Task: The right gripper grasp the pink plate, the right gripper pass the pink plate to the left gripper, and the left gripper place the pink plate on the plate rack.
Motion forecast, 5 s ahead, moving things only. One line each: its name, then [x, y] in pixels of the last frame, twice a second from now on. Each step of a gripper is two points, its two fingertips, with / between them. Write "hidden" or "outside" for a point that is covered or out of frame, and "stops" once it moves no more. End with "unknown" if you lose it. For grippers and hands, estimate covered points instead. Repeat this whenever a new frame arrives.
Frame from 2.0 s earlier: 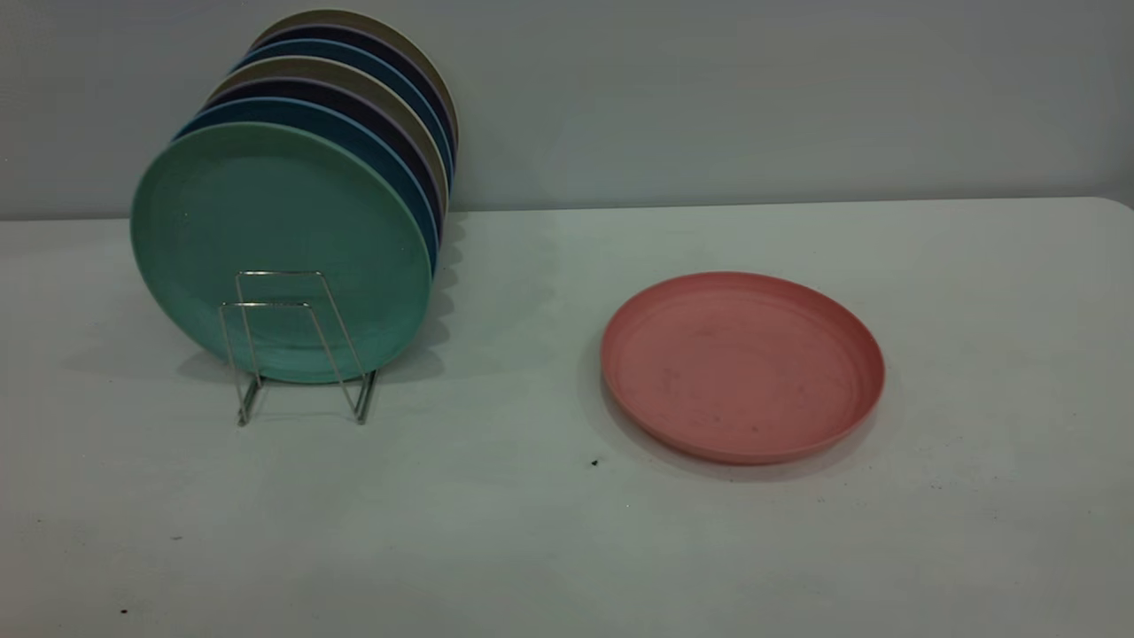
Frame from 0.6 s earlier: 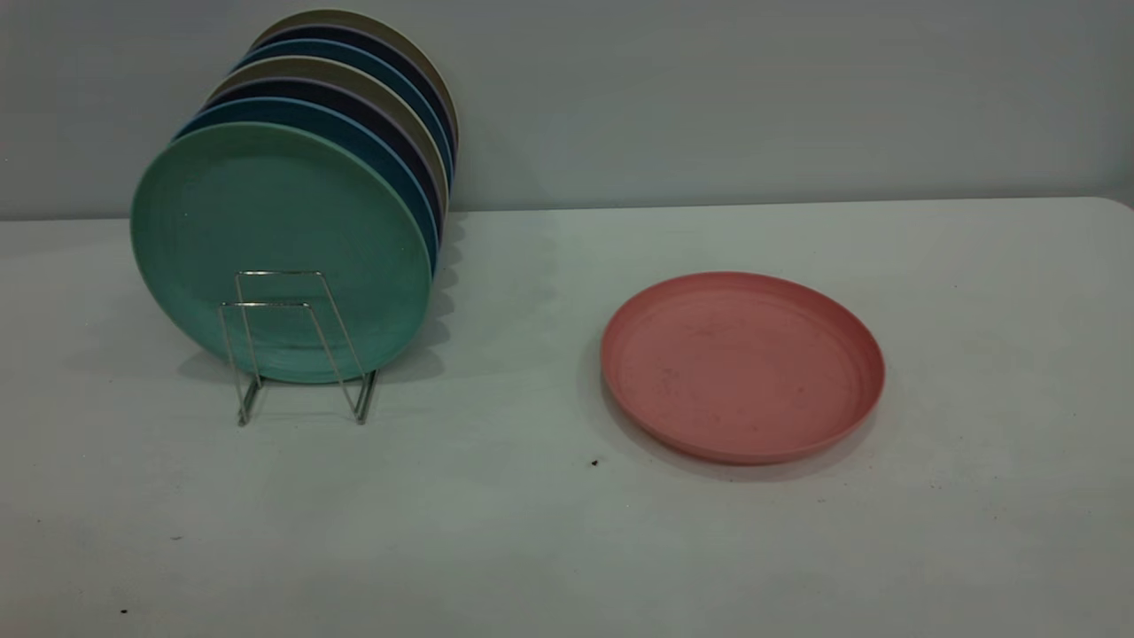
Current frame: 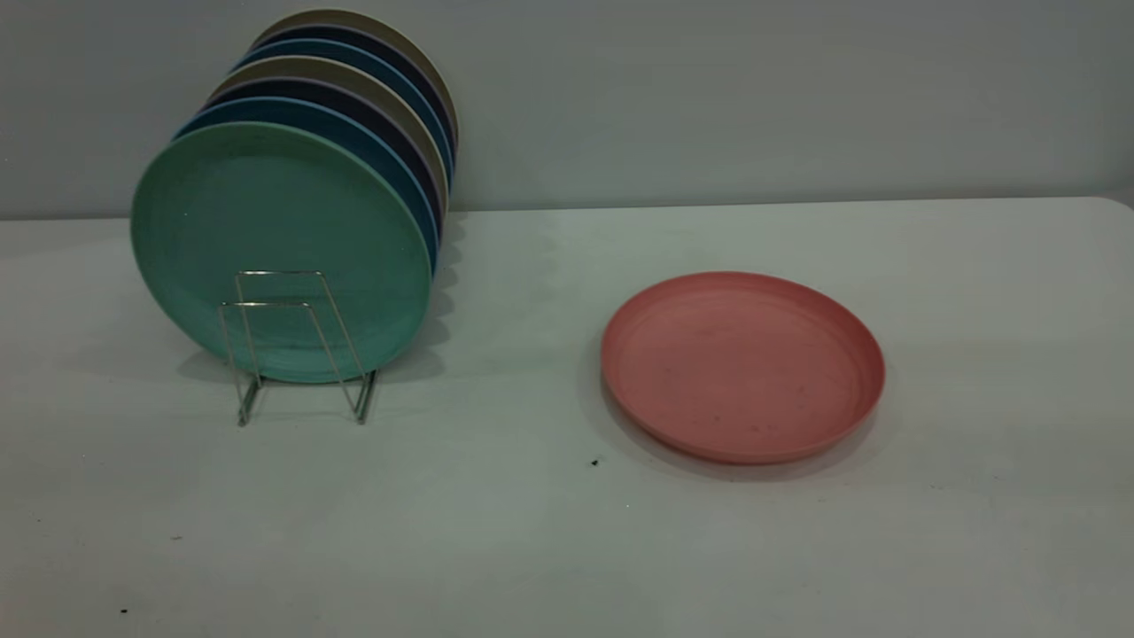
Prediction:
pink plate: [742, 367] [742, 367] [742, 367] [741, 367] [732, 367] [672, 316] [645, 291] [618, 303] [623, 311] [535, 200] [424, 171]
robot's left gripper: outside outside/[12, 99] [297, 192]/[359, 190] [410, 242]/[473, 248] [412, 233]/[474, 238] [431, 238]/[495, 233] [464, 271]/[529, 248] [491, 268]/[523, 256] [502, 269]/[508, 267] [431, 115]/[436, 116] outside
robot's right gripper: outside [963, 279]/[1041, 292] [883, 286]/[936, 314] [873, 336]/[915, 367] [821, 361]/[850, 388] [779, 337]/[780, 338] [753, 320]/[754, 321] [729, 326]/[730, 328] [724, 231]/[736, 254] outside outside

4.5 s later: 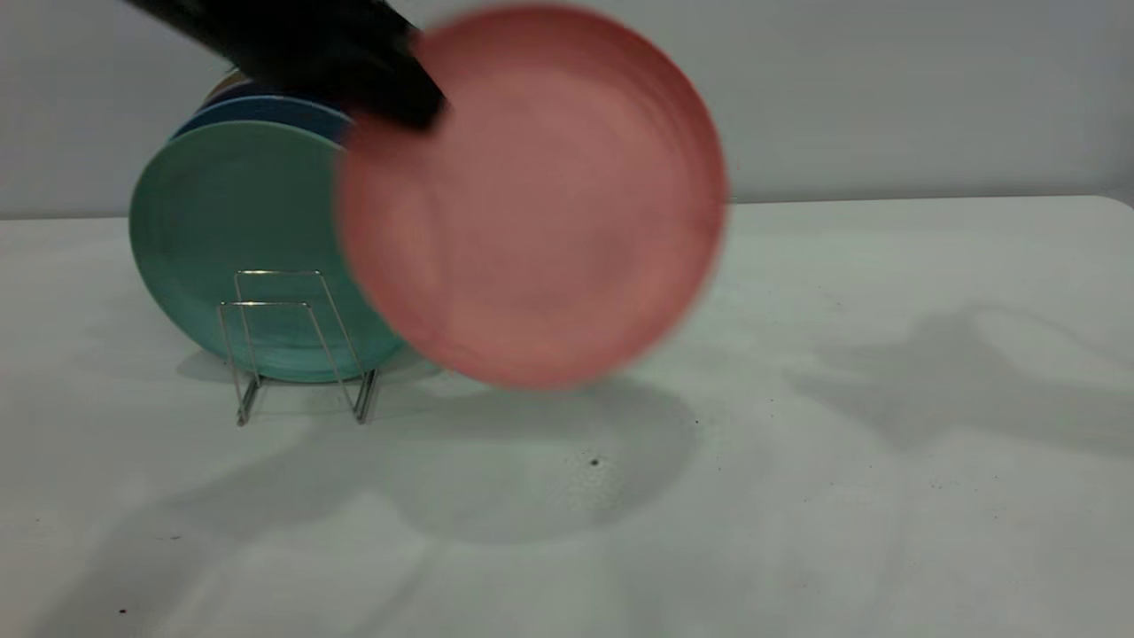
pink plate: [532, 195] [419, 170] [307, 145] [194, 120] [198, 142] [207, 166] [215, 189] [246, 251] [258, 283] stops
robot's left gripper: [419, 102]/[424, 103] outside outside outside outside [205, 15]/[203, 23] [221, 61]/[220, 69] [244, 129]/[241, 144] [242, 106]/[240, 156] outside outside

